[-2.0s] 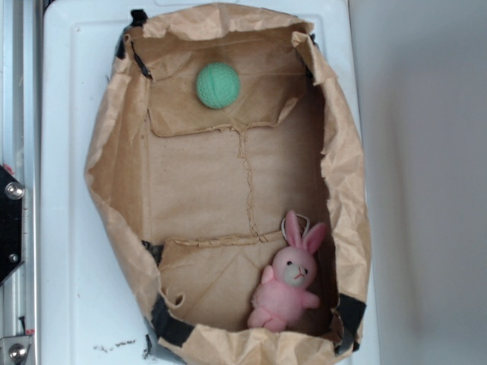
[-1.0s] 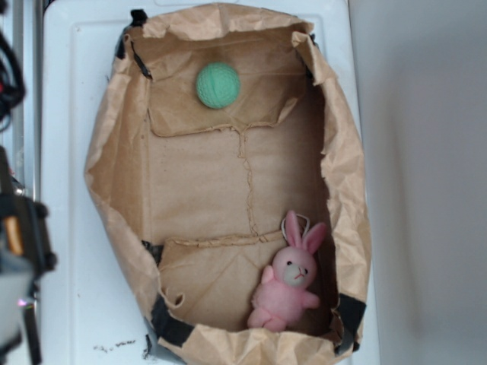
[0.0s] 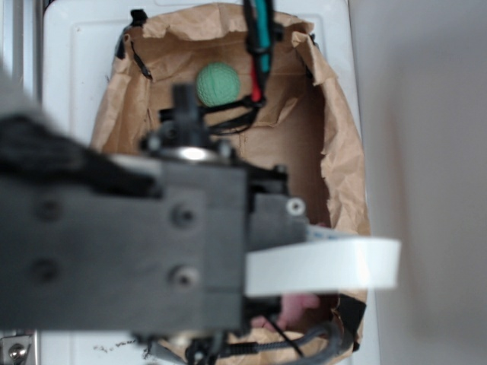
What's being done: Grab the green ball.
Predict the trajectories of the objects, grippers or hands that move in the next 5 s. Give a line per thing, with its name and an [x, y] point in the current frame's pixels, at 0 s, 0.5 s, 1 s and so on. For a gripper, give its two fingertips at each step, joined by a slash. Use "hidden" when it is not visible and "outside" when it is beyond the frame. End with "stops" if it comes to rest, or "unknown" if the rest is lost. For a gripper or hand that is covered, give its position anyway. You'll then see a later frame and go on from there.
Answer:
robot's right gripper: [218, 164]/[236, 261] [256, 146]/[280, 234] [225, 158]/[285, 221] [225, 154]/[300, 188] [228, 149]/[304, 179] [228, 150]/[304, 179] [194, 136]/[271, 156] [213, 137]/[288, 146] [234, 145]/[306, 150] [243, 136]/[311, 139] [240, 123]/[309, 125]

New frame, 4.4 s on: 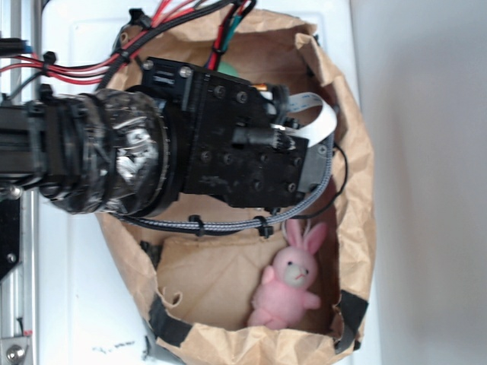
green ball: [218, 85] [218, 85] [218, 85] hidden hidden hidden hidden hidden [214, 76] stops
robot's right gripper: [239, 139]/[308, 142] [242, 126]/[310, 128] [233, 112]/[302, 115] [209, 110]/[279, 117] [209, 104]/[279, 109] [222, 98]/[291, 100] [231, 85]/[297, 85] [228, 78]/[294, 79] [216, 71]/[281, 75] stops

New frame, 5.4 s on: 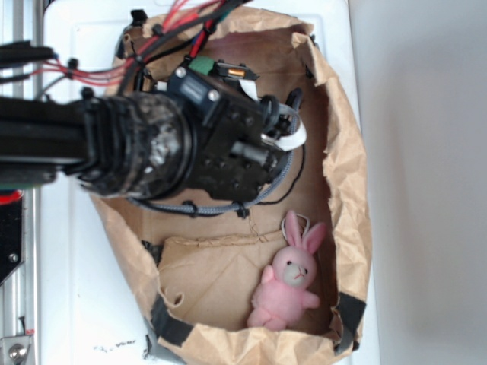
green ball: [201, 78] hidden hidden hidden hidden hidden hidden hidden hidden hidden [190, 119]
robot's right gripper: [195, 77]/[259, 82] [181, 80]/[247, 83] [189, 74]/[254, 74] [200, 67]/[264, 64] [201, 57]/[263, 50] [191, 55]/[252, 51] [192, 60]/[236, 59] [189, 67]/[229, 69] [189, 89]/[227, 106] [197, 107]/[232, 133] [200, 107]/[235, 134]

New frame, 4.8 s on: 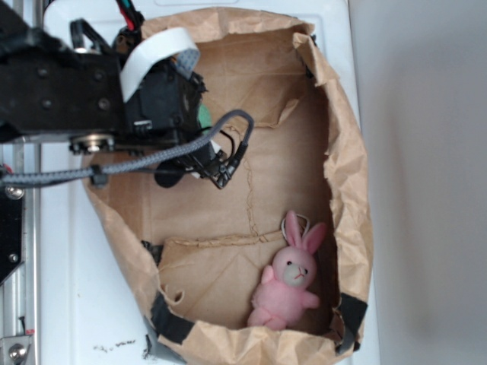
green ball: [190, 119] [190, 119] [190, 119] [190, 119] [190, 119] [190, 119] [190, 119] [190, 119] [192, 137] [197, 181] [193, 183]
robot's right gripper: [200, 108]/[235, 134] [200, 107]/[235, 133] [200, 107]/[235, 133] [200, 107]/[235, 134] [200, 107]/[235, 133] [200, 107]/[235, 133] [200, 107]/[235, 134] [200, 107]/[235, 134] [196, 104]/[239, 137] [191, 100]/[247, 142] [190, 99]/[246, 142]

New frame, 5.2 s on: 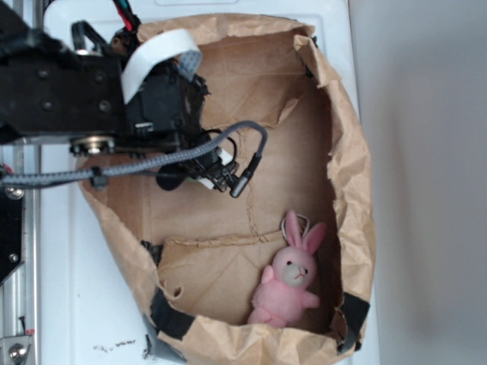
robot's right gripper: [190, 99]/[246, 142] [192, 89]/[245, 134] [196, 96]/[248, 148] [220, 94]/[272, 154] [237, 105]/[274, 172] [243, 105]/[275, 168] [227, 98]/[254, 160] [216, 87]/[240, 149] [209, 91]/[233, 152] [184, 98]/[207, 158] [189, 104]/[209, 150]

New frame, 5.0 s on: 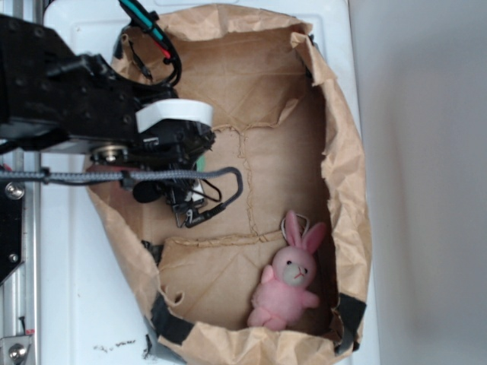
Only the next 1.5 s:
green ball: [184, 160] [184, 154] [178, 145] [184, 139]
robot's right gripper: [189, 104]/[209, 150] [192, 108]/[211, 146] [193, 98]/[215, 139] [217, 82]/[240, 129]

